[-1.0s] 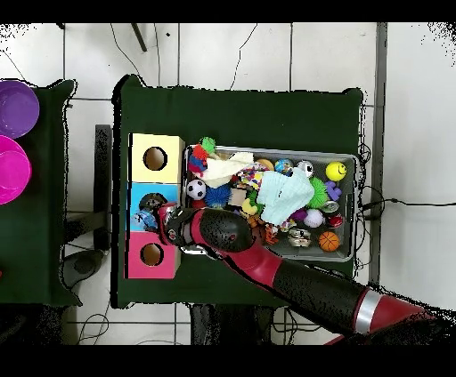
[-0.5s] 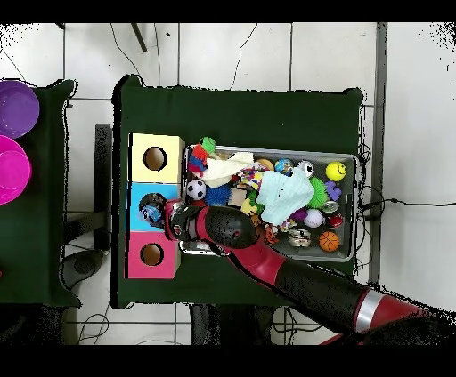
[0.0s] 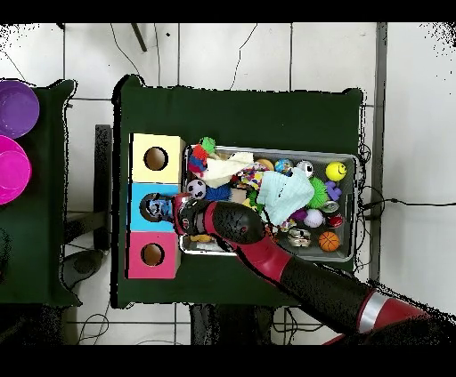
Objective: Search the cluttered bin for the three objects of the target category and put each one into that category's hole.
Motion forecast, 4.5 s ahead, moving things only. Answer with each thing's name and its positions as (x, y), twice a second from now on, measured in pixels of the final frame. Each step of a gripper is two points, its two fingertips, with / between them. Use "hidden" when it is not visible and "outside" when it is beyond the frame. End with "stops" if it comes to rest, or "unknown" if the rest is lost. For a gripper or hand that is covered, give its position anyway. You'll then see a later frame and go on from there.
gripper: (160, 201)/(162, 215) (161, 202)/(163, 216) (164, 204)/(167, 218) (169, 205)/(173, 219) (170, 206)/(174, 220) (170, 207)/(176, 220) (180, 208)/(188, 220) (222, 210)/(230, 221) (251, 211)/(258, 222) (263, 211)/(270, 223)

